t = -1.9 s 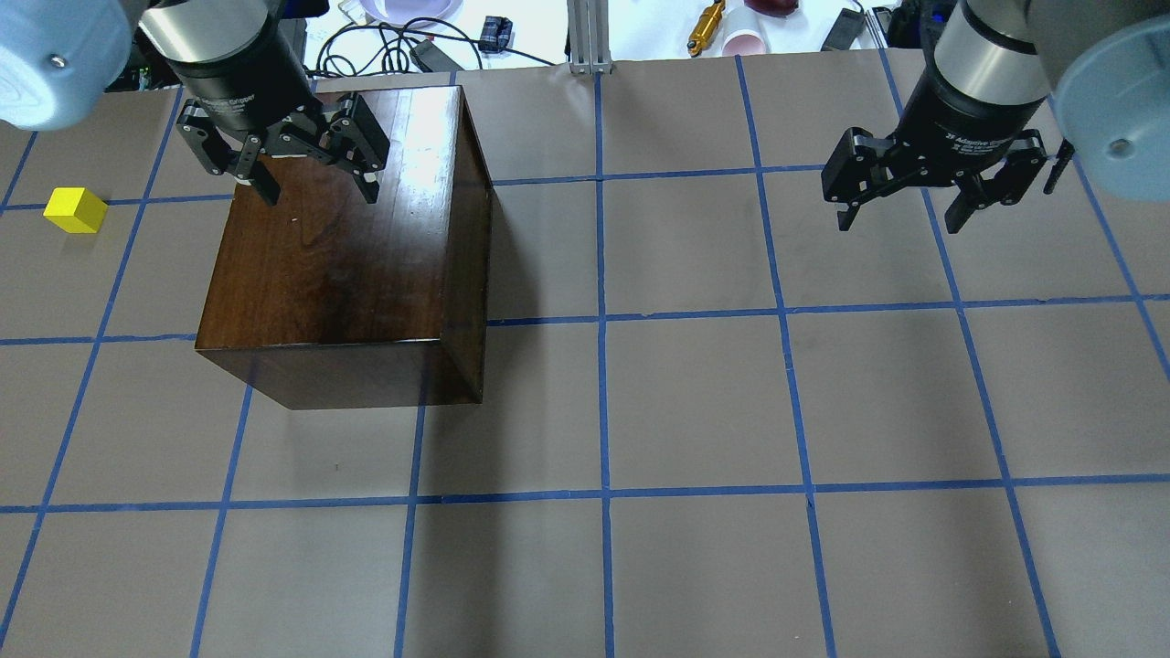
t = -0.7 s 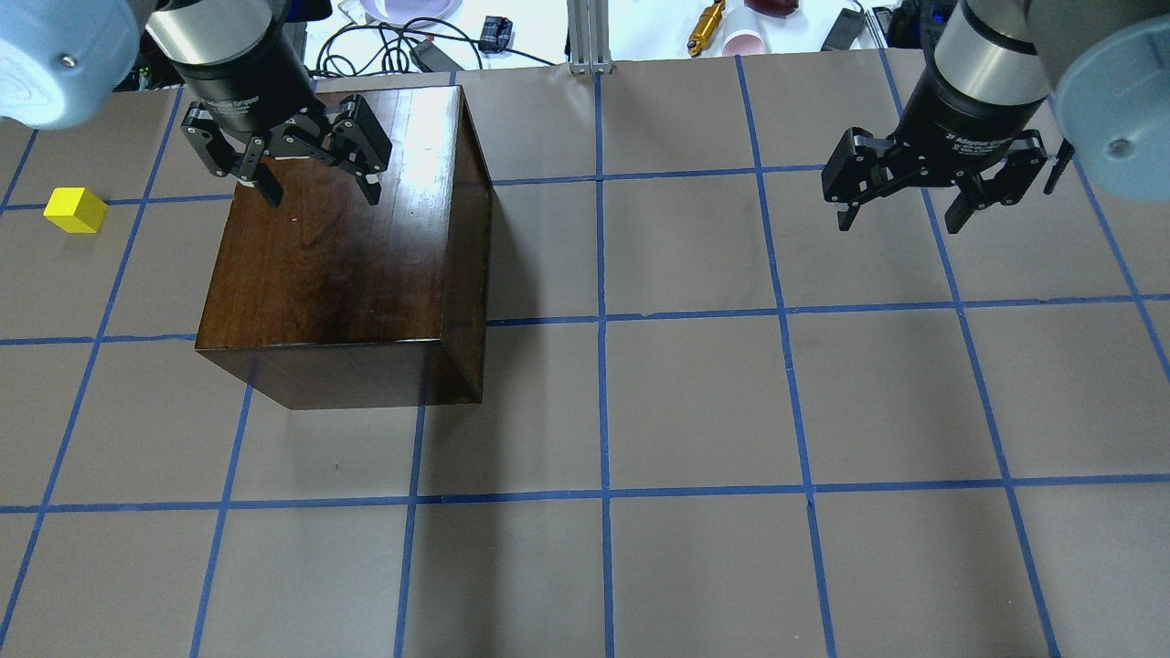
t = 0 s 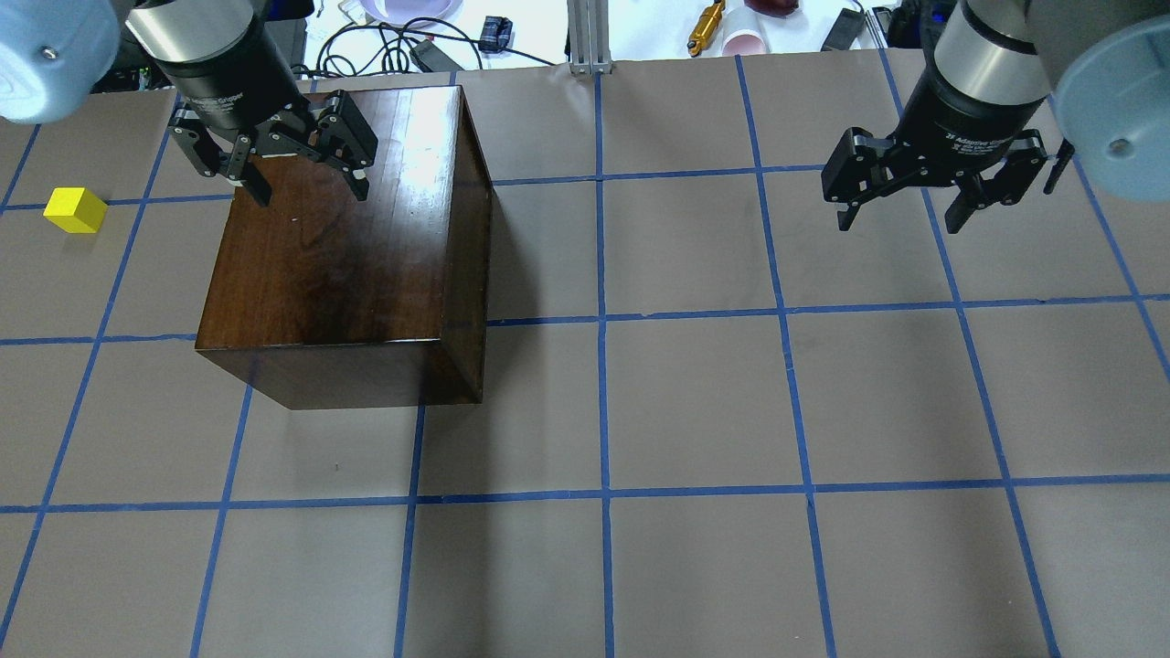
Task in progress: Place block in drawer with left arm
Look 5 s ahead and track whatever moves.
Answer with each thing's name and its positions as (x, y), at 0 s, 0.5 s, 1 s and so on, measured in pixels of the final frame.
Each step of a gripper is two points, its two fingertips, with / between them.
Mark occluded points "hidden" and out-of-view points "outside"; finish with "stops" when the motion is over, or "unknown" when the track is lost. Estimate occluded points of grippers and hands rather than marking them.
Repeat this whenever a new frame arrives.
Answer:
robot's left gripper: (273, 199)/(362, 193) (198, 192)/(286, 180) (75, 201)/(155, 194) (59, 212)/(125, 212) (121, 234)/(175, 233) (164, 264)/(208, 256) (186, 265)/(225, 253) (191, 267)/(230, 252) (195, 271)/(234, 254) (189, 260)/(231, 245) (180, 251)/(223, 238)

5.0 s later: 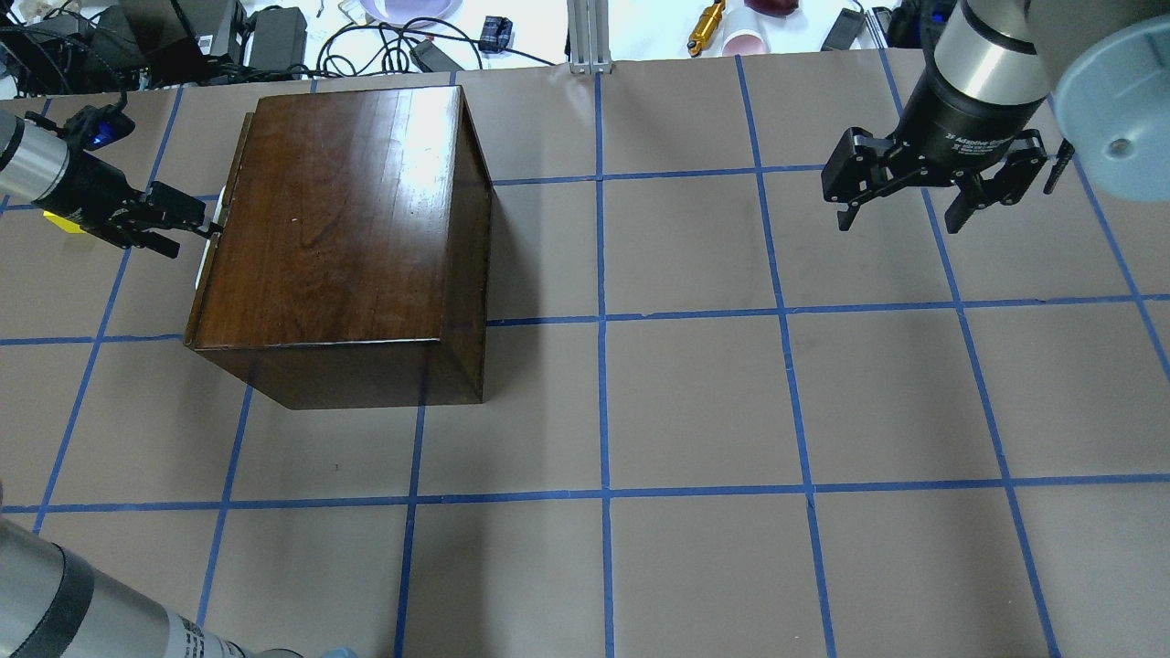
wooden drawer: (318, 239) (310, 240) (303, 241) (294, 241) (284, 241) (278, 242) (271, 243) (264, 243) (256, 243) (249, 244) (244, 245)
robot's left gripper: (181, 252)/(224, 238) (171, 250)/(216, 239) (163, 248)/(210, 238) (152, 242)/(201, 234) (139, 240)/(190, 233) (127, 235)/(181, 231) (124, 232)/(178, 228) (117, 231)/(171, 230) (104, 226)/(161, 229) (99, 222)/(156, 228) (88, 219)/(146, 228)

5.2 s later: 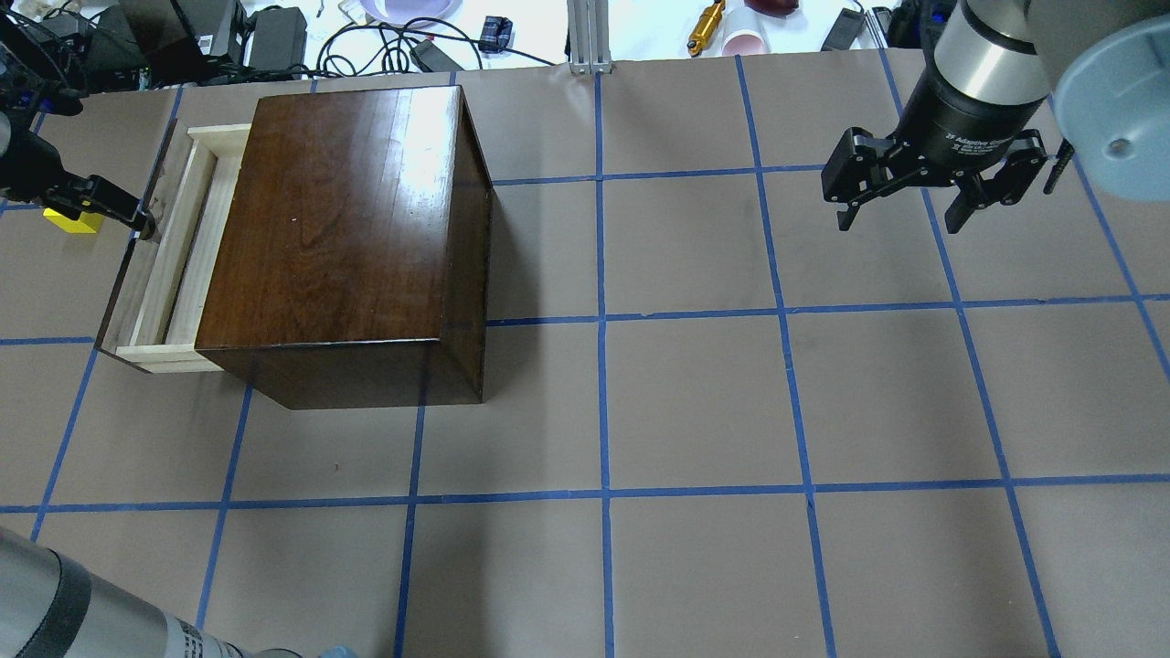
robot's left gripper: (81, 215)/(141, 224) (50, 215)/(112, 222) outside/(54, 217) outside/(33, 212) outside/(36, 205) outside/(49, 202) (14, 199)/(70, 200) (24, 192)/(79, 193) (41, 194)/(94, 195) (49, 196)/(101, 197) (67, 201)/(101, 202)

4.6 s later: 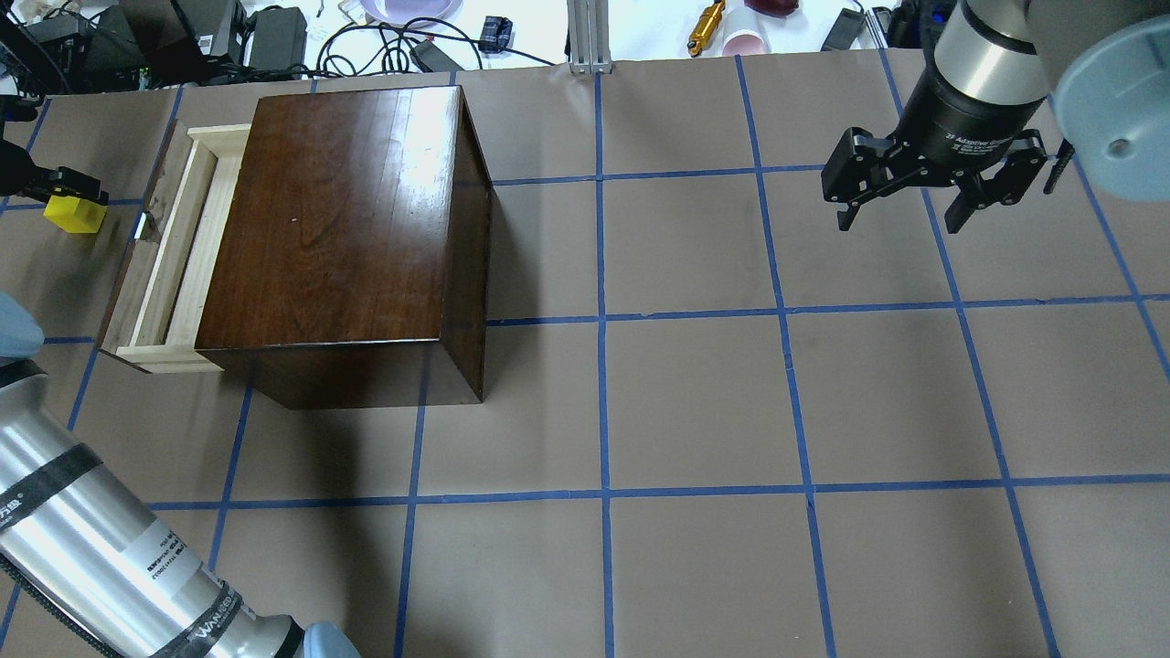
yellow block: (75, 210) (74, 209) (53, 195) (20, 174) (14, 139) (63, 126) (126, 150) (169, 193) (179, 207) (187, 220) (190, 229)
robot's left gripper: (50, 197)/(102, 198) (69, 202)/(100, 203) (52, 189)/(83, 190) (10, 165)/(42, 165) outside/(31, 127) (53, 112)/(92, 107) (128, 145)/(165, 140) (168, 193)/(204, 188) (181, 208)/(215, 202) (190, 218)/(224, 212) (185, 220)/(229, 213)

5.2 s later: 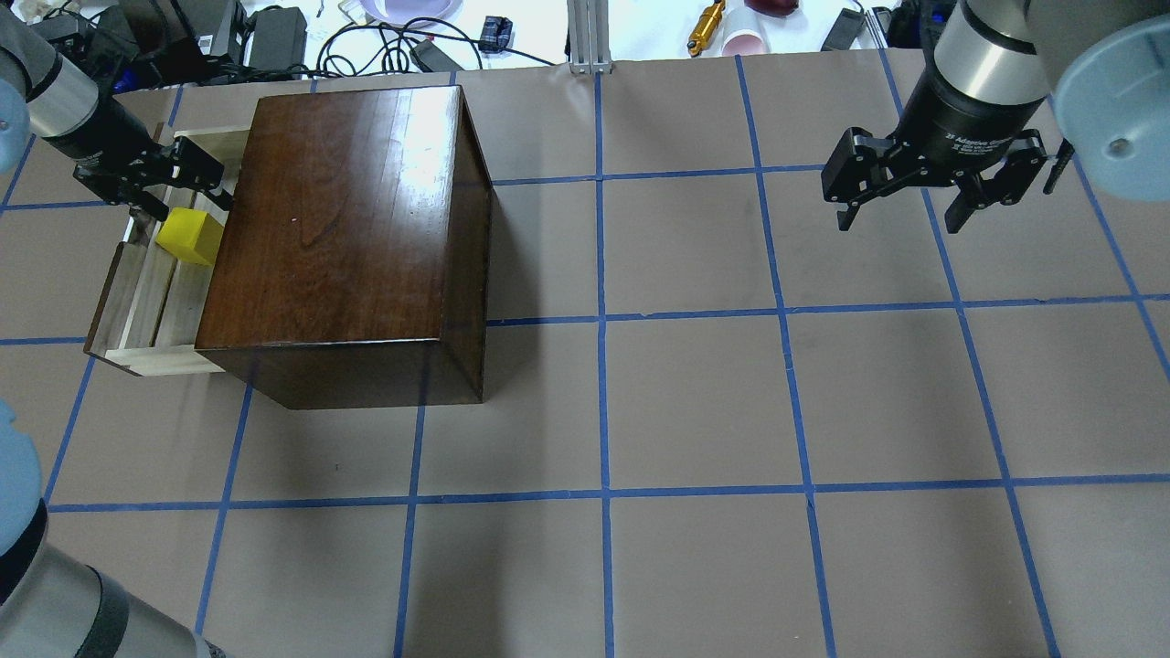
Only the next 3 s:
robot's left gripper: (170, 215)/(228, 205) (150, 203)/(212, 194) (98, 179)/(170, 171) (123, 153)/(203, 144) (224, 156)/(312, 142) (278, 198)/(367, 188) (265, 233)/(358, 226)

